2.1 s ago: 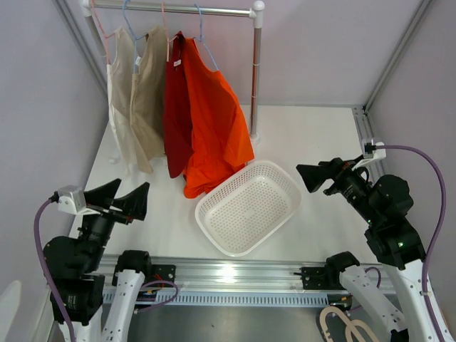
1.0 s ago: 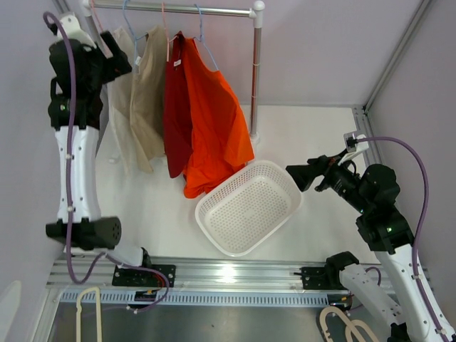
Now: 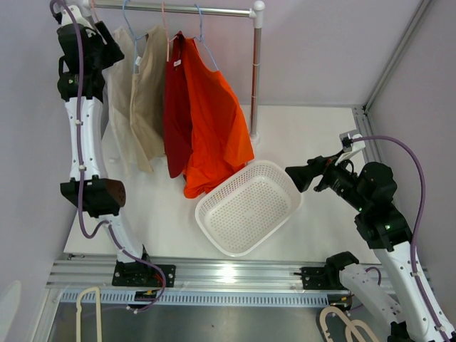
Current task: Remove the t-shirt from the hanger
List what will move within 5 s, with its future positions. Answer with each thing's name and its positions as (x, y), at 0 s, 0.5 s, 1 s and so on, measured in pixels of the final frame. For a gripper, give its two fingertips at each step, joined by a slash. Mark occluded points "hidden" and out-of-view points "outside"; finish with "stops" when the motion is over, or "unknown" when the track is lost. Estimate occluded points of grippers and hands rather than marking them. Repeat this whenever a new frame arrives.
white t-shirt: (123, 103) (123, 103) (125, 100) (124, 96) (138, 122) (136, 147) (144, 162) (128, 160) (124, 164) (139, 168) (146, 170)
beige t-shirt: (150, 100) (150, 100) (150, 100) (152, 101) (156, 105) (160, 110) stops
pink wire hanger: (107, 37) (105, 37) (104, 39) (101, 35) (110, 65) (91, 119) (92, 129) (74, 134) (76, 127) (97, 122) (107, 138)
robot's left gripper: (98, 55)/(116, 46) (107, 52)/(115, 48) (112, 48)/(112, 48) (104, 32)/(104, 32) (121, 73)/(121, 73) (115, 128)/(115, 128) (109, 136)/(109, 136) (98, 140)/(98, 140) (94, 137)/(94, 137) (104, 98)/(104, 98) (108, 91)/(108, 91)
robot's right gripper: (287, 168)/(308, 160) (289, 169)/(310, 163) (289, 170)/(310, 163) (286, 171)/(307, 164) (272, 174)/(290, 164) (219, 206)/(232, 183) (178, 225)/(188, 197) (156, 208)/(167, 187) (168, 204)/(168, 204) (186, 221)/(186, 221) (193, 223)/(193, 223)

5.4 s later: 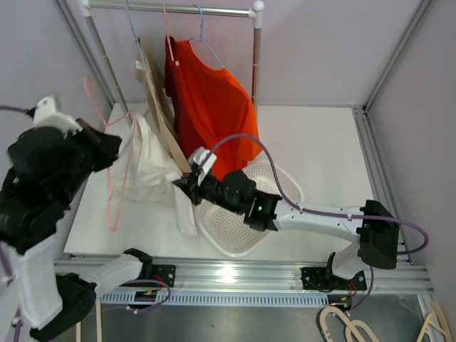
white t-shirt: (151, 171) (158, 165) (188, 146) (228, 114) (242, 140) (245, 175) (247, 186) stops
beige t-shirt: (161, 109) (156, 103) (152, 96) (166, 114) stops
pink wire hanger: (114, 150) (103, 167) (96, 129) (98, 117) (101, 106) (104, 95) (105, 72) (103, 49) (107, 45) (119, 53) (123, 53)
robot's left gripper: (119, 137)/(119, 137) (105, 154)/(105, 154) (96, 119)/(96, 119) (102, 108)/(102, 108) (102, 96)/(102, 96) (105, 88)/(105, 88) (108, 67)/(108, 67) (102, 34)/(102, 34) (110, 37)/(110, 37) (114, 38)/(115, 38) (122, 38)/(130, 36)
robot's right gripper: (173, 180)/(173, 180) (161, 135)/(161, 135) (182, 44)/(182, 44) outside (249, 44)/(249, 44) (262, 133)/(262, 133) (251, 200)/(251, 200) (249, 208)/(254, 207) (246, 207)/(270, 199) (254, 200)/(279, 193) (250, 202)/(275, 195)

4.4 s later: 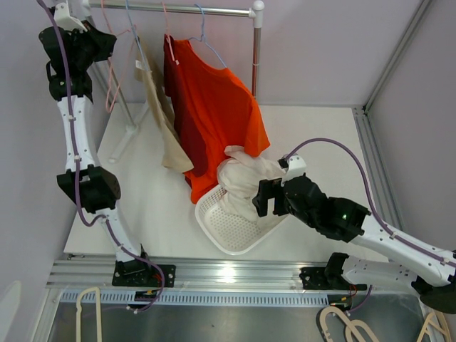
beige t-shirt: (164, 114) (164, 114) (164, 114) (166, 115) (166, 109) (164, 100) (155, 126) (165, 152) (163, 155) (160, 154) (166, 161)
pink wire hanger: (118, 53) (122, 53) (126, 53) (128, 53) (128, 53) (127, 51) (119, 49) (118, 47) (118, 47) (118, 47) (123, 48)
blue wire hanger: (139, 40) (139, 40) (139, 40) (140, 40) (146, 40) (152, 25) (131, 62) (135, 89) (133, 99) (127, 110) (144, 101)
robot's left gripper: (114, 38)/(115, 38) (121, 42)/(128, 40) (124, 43)/(134, 39) (146, 54)/(155, 51) (150, 55)/(150, 55) (152, 40)/(152, 40) (132, 74)/(132, 74) (142, 103)/(142, 103) (141, 115)/(141, 115) (136, 123)/(136, 123) (143, 112)/(143, 112)
robot's right gripper: (254, 200)/(280, 193) (251, 202)/(276, 195) (250, 204)/(274, 197) (252, 205)/(276, 198) (254, 206)/(278, 198) (251, 204)/(275, 196) (245, 205)/(268, 193) (211, 210)/(226, 185) (176, 213)/(189, 186) (166, 198)/(169, 190) (173, 198)/(173, 198)

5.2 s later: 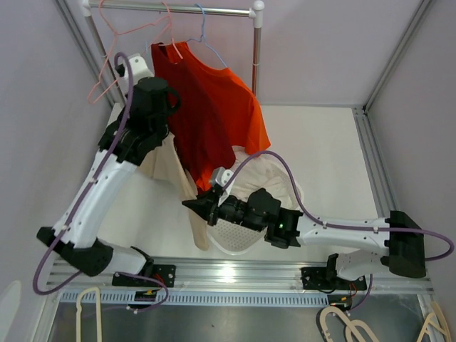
beige t-shirt: (170, 165) (174, 164) (173, 157) (171, 150) (196, 155) (256, 134) (245, 148) (247, 166) (242, 187) (244, 195) (245, 197)
pink wire hanger: (125, 48) (121, 48) (123, 48) (124, 48) (127, 48) (127, 48) (126, 48) (123, 48) (122, 48) (116, 48) (114, 49)
blue wire hanger: (153, 96) (153, 89) (139, 115) (126, 140) (131, 109) (120, 81) (130, 74) (136, 56) (132, 51) (130, 48) (142, 55)
robot's left gripper: (156, 97)/(156, 97) (155, 87)/(155, 87) (127, 150)/(127, 150) (116, 149)/(116, 149) (131, 99)/(131, 99) (122, 79)/(122, 79) (132, 73)/(132, 73) (138, 55)/(138, 55) (127, 49)/(127, 49) (129, 44)/(129, 44) (114, 50)/(123, 46)
robot's right gripper: (183, 202)/(183, 201) (193, 212)/(193, 212) (179, 161)/(179, 161) (163, 124)/(163, 124) (202, 36)/(202, 36) (236, 3)/(236, 3) (247, 77)/(247, 77) (263, 108)/(263, 108) (255, 222)/(255, 222) (247, 221)/(249, 220) (249, 207)/(262, 204)

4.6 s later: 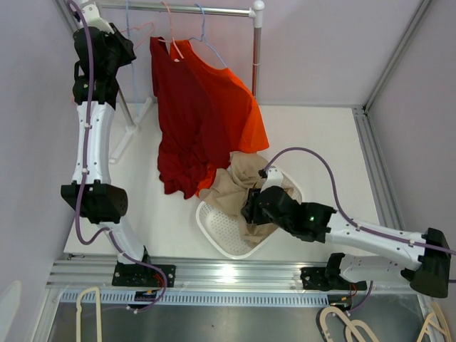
dark red t-shirt: (188, 121) (188, 121) (188, 121) (188, 121) (186, 123) (182, 127) (174, 128) (174, 144) (176, 158) (178, 163) (187, 169)
blue wire hanger: (132, 50) (146, 57) stops
pink wire hanger: (175, 44) (175, 44) (175, 44) (175, 44) (175, 44) (174, 42) (155, 46) (151, 66) (152, 90) (160, 92) (168, 80)
robot's left gripper: (127, 45)/(131, 43) (108, 49)/(120, 42) (147, 33)/(165, 25) (166, 51)/(182, 44) (174, 54)/(183, 50) (178, 48)/(178, 48) (154, 37)/(154, 37) (152, 72)/(152, 72) (160, 104)/(160, 104) (165, 96)/(165, 96) (166, 73)/(166, 73)
robot's right gripper: (242, 211)/(252, 209) (250, 205)/(265, 202) (248, 198)/(268, 192) (253, 194)/(274, 189) (256, 193)/(277, 188) (255, 195)/(277, 190) (249, 195)/(271, 190) (216, 203)/(233, 185) (180, 189)/(190, 176) (183, 185)/(183, 185) (204, 196)/(204, 196)

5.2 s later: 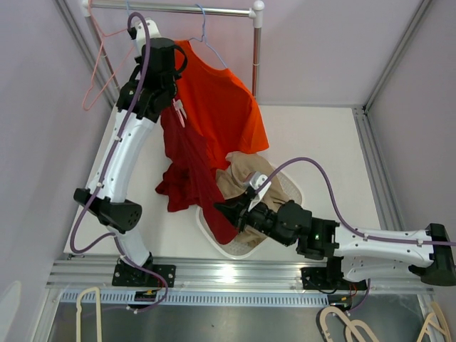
dark red t-shirt: (191, 171) (194, 178) (193, 168) (227, 133) (242, 161) (244, 193) (239, 214) stops
pink wire hanger: (167, 75) (177, 103) (141, 124) (154, 107) (161, 92) (164, 75) (158, 61) (155, 49) (159, 46) (159, 52) (159, 55)
robot's left gripper: (161, 68)/(161, 68) (179, 94)/(179, 94) (136, 108)/(136, 108) (157, 96)/(157, 96) (166, 81)/(166, 81) (161, 62)/(161, 62) (149, 43)/(149, 43) (151, 31)/(151, 31) (158, 26)/(158, 26) (149, 26)/(153, 25) (145, 24)/(151, 22)
robot's right gripper: (214, 204)/(214, 203) (207, 181)/(207, 181) (202, 137)/(202, 137) (237, 30)/(237, 30) (232, 36)/(232, 36) (256, 123)/(256, 123) (244, 207)/(244, 207) (247, 204)/(247, 204) (248, 201)/(256, 199) (246, 202)/(259, 198) (246, 201)/(259, 196)

